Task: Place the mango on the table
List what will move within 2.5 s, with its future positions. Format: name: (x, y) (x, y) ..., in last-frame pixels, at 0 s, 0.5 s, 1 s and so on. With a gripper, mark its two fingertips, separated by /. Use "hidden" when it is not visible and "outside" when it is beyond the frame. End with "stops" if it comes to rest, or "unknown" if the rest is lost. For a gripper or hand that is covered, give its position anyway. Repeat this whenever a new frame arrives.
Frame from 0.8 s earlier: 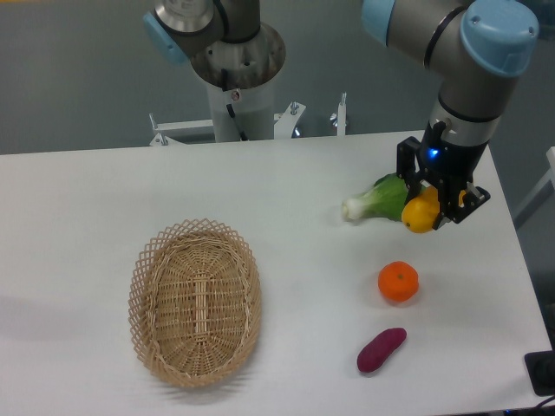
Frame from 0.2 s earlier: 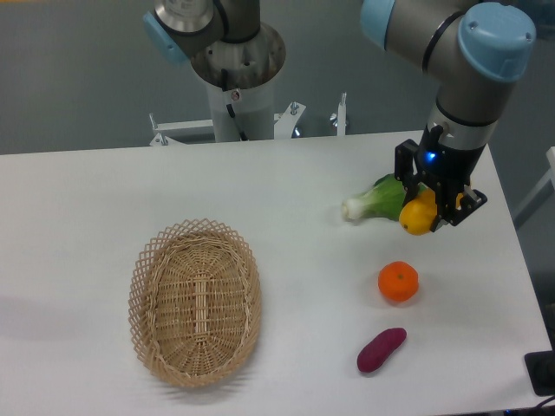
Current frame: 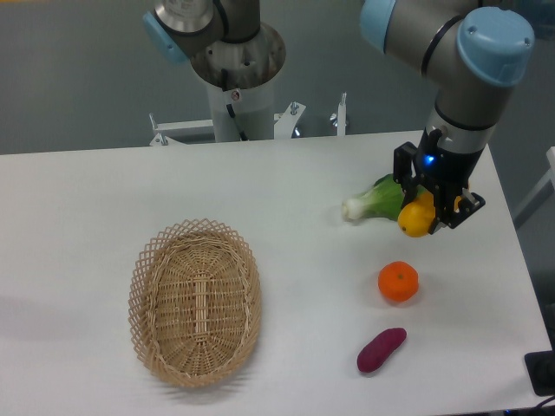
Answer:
yellow mango: (431, 209) (420, 230) (395, 256) (349, 282) (316, 294) (306, 304)
gripper: (430, 227)/(410, 210) (427, 246)/(406, 229) (394, 278)/(374, 263) (347, 303)/(329, 289) (309, 314)/(293, 299) (315, 322)/(284, 292)

